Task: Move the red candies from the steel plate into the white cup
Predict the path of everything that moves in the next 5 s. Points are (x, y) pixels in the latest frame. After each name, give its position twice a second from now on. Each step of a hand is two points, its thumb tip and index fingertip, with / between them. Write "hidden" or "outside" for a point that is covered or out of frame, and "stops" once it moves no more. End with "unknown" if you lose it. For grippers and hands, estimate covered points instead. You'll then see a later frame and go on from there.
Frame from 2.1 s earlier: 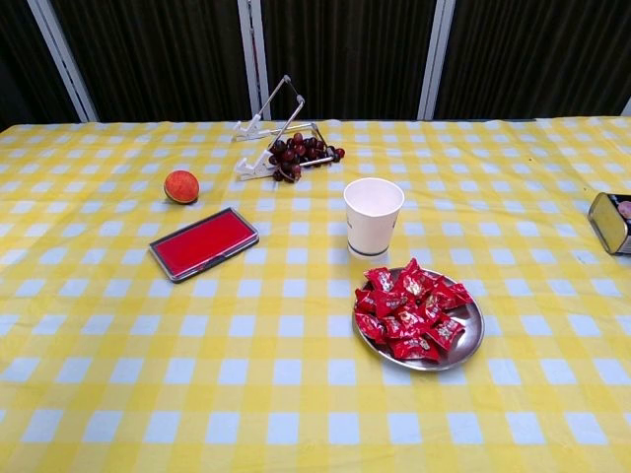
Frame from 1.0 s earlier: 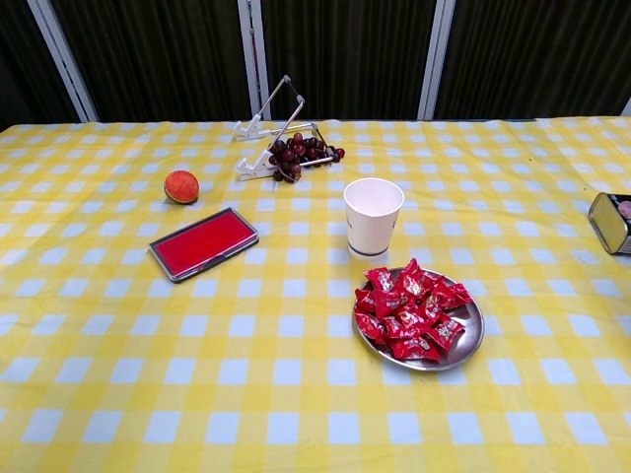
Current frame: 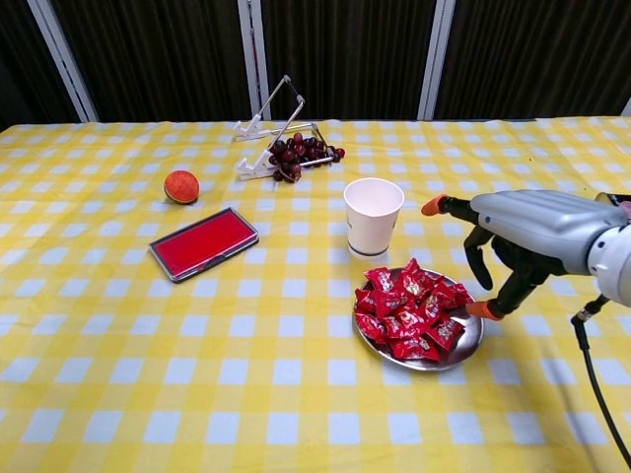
red wrapped candy: (411, 319) (411, 319) (411, 319) (411, 319) (407, 320) (397, 299) (393, 248) (392, 196) hidden hidden hidden
red wrapped candy: (411, 281) (411, 281) (411, 281) (414, 284) (425, 291) (421, 291) stops
red wrapped candy: (380, 280) (380, 280) (380, 280) (380, 280) (392, 285) (397, 282) (397, 278) stops
red wrapped candy: (446, 332) (446, 332) (446, 332) (446, 332) (453, 341) stops
robot hand: (467, 308)/(423, 211) (456, 330)/(414, 248) (438, 340)/(400, 250) (435, 344)/(403, 269) (424, 336)/(414, 304) (410, 303)/(411, 294) (405, 249)/(408, 242) (404, 196)/(407, 190) (400, 182)/(399, 174) (395, 189)/(386, 179) (410, 255)/(390, 222)

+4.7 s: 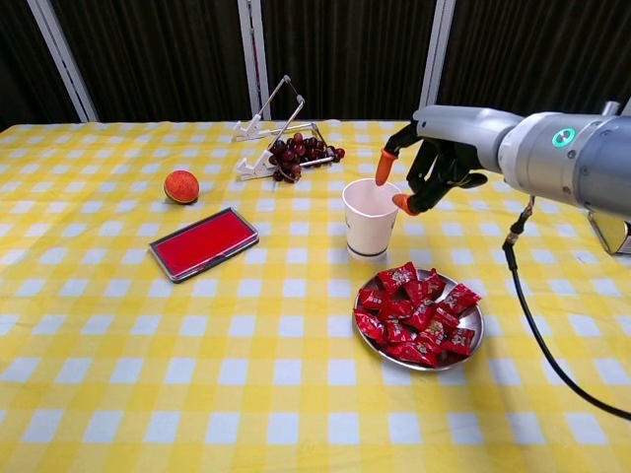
red wrapped candy: (421, 315) (421, 315) (421, 315) (420, 316) (423, 308) (418, 279) (400, 216) (384, 171) (374, 193) (368, 214) (368, 214)
red wrapped candy: (418, 290) (418, 290) (418, 290) (425, 291) (432, 293) (434, 271) (417, 209) (402, 163) (392, 178) hidden hidden
red wrapped candy: (397, 277) (397, 277) (397, 278) (403, 290) (410, 296) (404, 307) stops
red wrapped candy: (397, 332) (397, 332) (397, 332) (396, 330) (398, 328) (405, 343) stops
red wrapped candy: (373, 299) (373, 299) (373, 299) (373, 299) (382, 292) (386, 297) stops
red wrapped candy: (412, 353) (412, 353) (412, 353) (410, 350) (409, 349) (426, 359) stops
robot hand: (393, 198)/(380, 183) (421, 294)/(396, 247) (422, 332)/(395, 266) (432, 345)/(405, 278) (439, 322)/(416, 283) (426, 287)/(417, 271) (408, 224)/(400, 210) (392, 177)/(384, 165) (383, 195)/(373, 181) (381, 201)/(364, 174) (389, 218)/(368, 179)

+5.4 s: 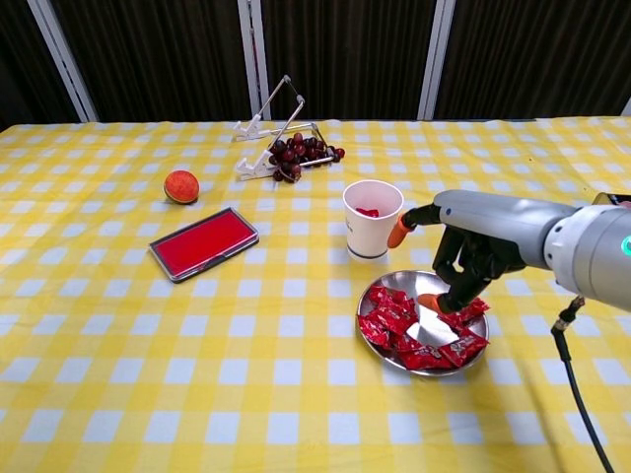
red wrapped candy: (392, 317) (392, 317) (392, 319) (397, 316) (401, 283) (403, 210) (385, 200) (374, 208) stops
red wrapped candy: (404, 307) (404, 307) (405, 307) (415, 306) (424, 306) stops
red wrapped candy: (405, 343) (405, 343) (404, 343) (408, 337) (413, 330) stops
red wrapped candy: (374, 331) (374, 331) (374, 332) (376, 342) (369, 375) stops
red wrapped candy: (386, 297) (387, 297) (391, 298) (406, 305) stops
red wrapped candy: (426, 359) (426, 359) (430, 360) (448, 362) stops
red wrapped candy: (462, 348) (462, 348) (464, 346) (471, 339) stops
robot hand: (418, 299)/(390, 245) (404, 337)/(380, 281) (395, 345)/(377, 292) (396, 337)/(393, 310) (398, 295)/(397, 279) (398, 220)/(399, 207) (394, 200)/(386, 185) (408, 226)/(390, 201) (433, 267)/(410, 227) (454, 319)/(430, 265) (442, 332)/(421, 280)

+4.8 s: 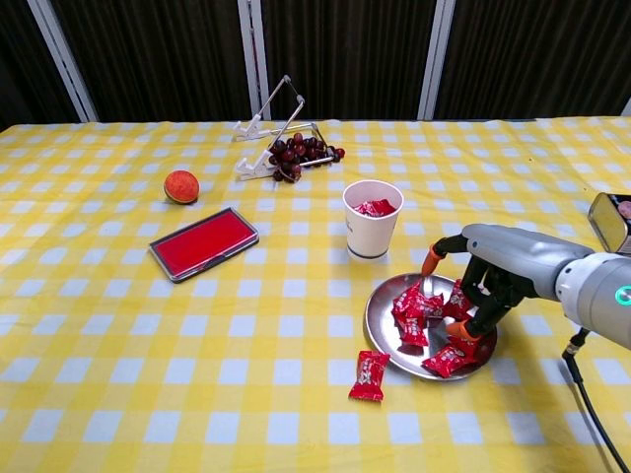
steel plate: (431, 327) (431, 327) (431, 327) (431, 327) (431, 327) (431, 327) (431, 327) (431, 327) (430, 326) (439, 332) (453, 342)
red wrapped candy: (426, 306) (426, 306) (426, 305) (420, 213) (403, 192) (381, 194) (371, 203) stops
red wrapped candy: (413, 330) (413, 330) (413, 338) (413, 338) (413, 338) (413, 338) (413, 338) (413, 338) (413, 337) (411, 328) (413, 313)
red wrapped candy: (448, 362) (448, 362) (445, 361) (445, 361) (445, 361) (445, 361) (445, 361) (445, 361) (442, 360) (440, 353) (440, 348)
red wrapped candy: (461, 299) (461, 299) (460, 299) (460, 299) (459, 300) (459, 300) (459, 300) (459, 300) (459, 300) (453, 298) (445, 299)
robot hand: (447, 328)/(425, 275) (435, 337)/(415, 289) (424, 315)/(424, 296) (418, 223)/(420, 205) (403, 199)/(402, 185) (399, 200)/(387, 180) (429, 255)/(406, 215) (453, 316)/(426, 264) (430, 334)/(408, 285) (419, 332)/(404, 297) (421, 310)/(414, 295)

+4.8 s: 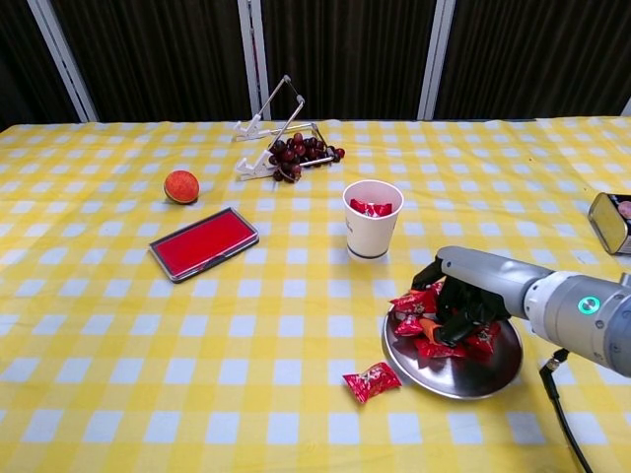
red wrapped candy: (412, 324) (413, 296) (403, 227) (391, 181) (379, 209) stops
red wrapped candy: (412, 303) (383, 294) (375, 294) (369, 295) stops
robot hand: (421, 322)/(412, 301) (422, 293)/(416, 287) (413, 224)/(408, 219) (406, 175)/(399, 166) (404, 195)/(388, 172) (396, 236)/(374, 204) (387, 322)/(354, 278) (412, 369)/(367, 319) (405, 390)/(364, 344) (389, 395)/(357, 353) (386, 400)/(367, 371)

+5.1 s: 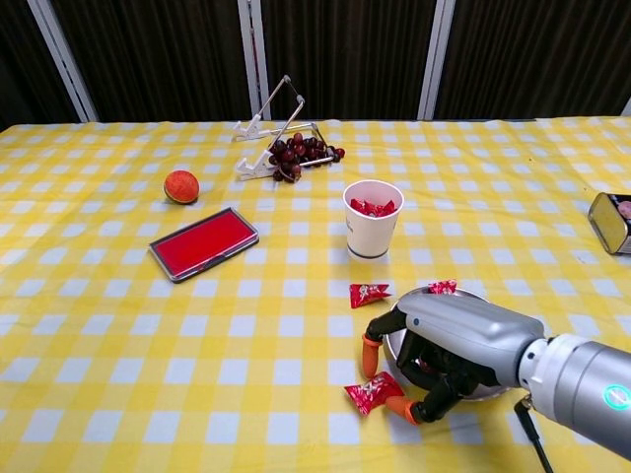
red wrapped candy: (374, 392) (366, 394) (359, 306) (389, 223) (390, 193) (384, 200) (376, 203) stops
robot hand: (386, 401)/(370, 375) (378, 391)/(371, 382) (371, 305)/(364, 295) (399, 221)/(395, 214) (400, 188)/(394, 182) (398, 202)/(380, 165) (400, 254)/(377, 217) (385, 296)/(368, 266) (384, 306)/(368, 279) (382, 310)/(369, 287) (385, 303)/(379, 297)

